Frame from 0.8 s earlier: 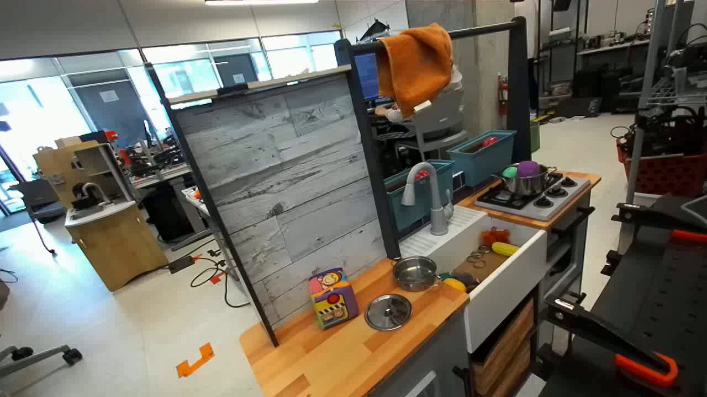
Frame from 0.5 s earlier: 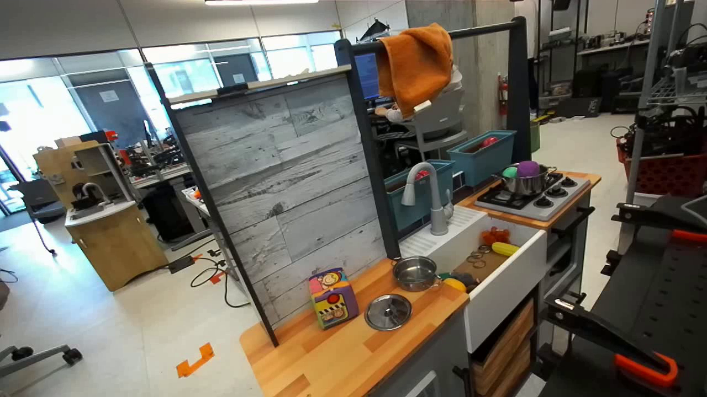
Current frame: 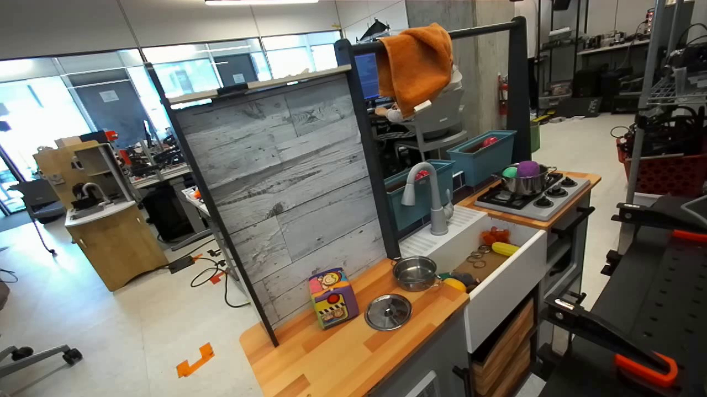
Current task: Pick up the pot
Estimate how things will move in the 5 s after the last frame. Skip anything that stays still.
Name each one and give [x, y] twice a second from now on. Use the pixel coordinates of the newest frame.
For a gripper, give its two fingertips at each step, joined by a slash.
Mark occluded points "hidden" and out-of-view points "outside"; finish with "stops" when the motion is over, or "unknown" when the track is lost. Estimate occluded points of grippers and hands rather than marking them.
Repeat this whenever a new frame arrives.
gripper: [559, 11]/[519, 3] [559, 11]/[519, 3] [559, 11]/[519, 3] [559, 11]/[519, 4] [558, 42]/[519, 39] [549, 93]/[511, 98] [558, 106]/[520, 111] [537, 139]/[503, 137] [524, 164]/[492, 161] [535, 155]/[502, 153] [548, 172]/[516, 171]

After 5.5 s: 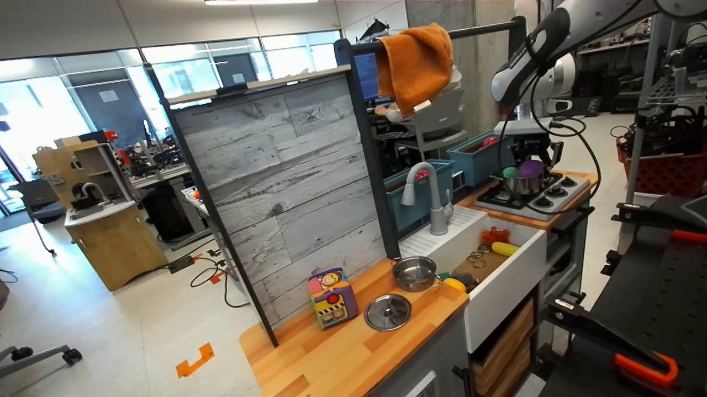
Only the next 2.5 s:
purple plush toy: [530, 171] [511, 187] [464, 264] stops
gripper: [547, 178]/[527, 178] [545, 176]/[540, 176] stops

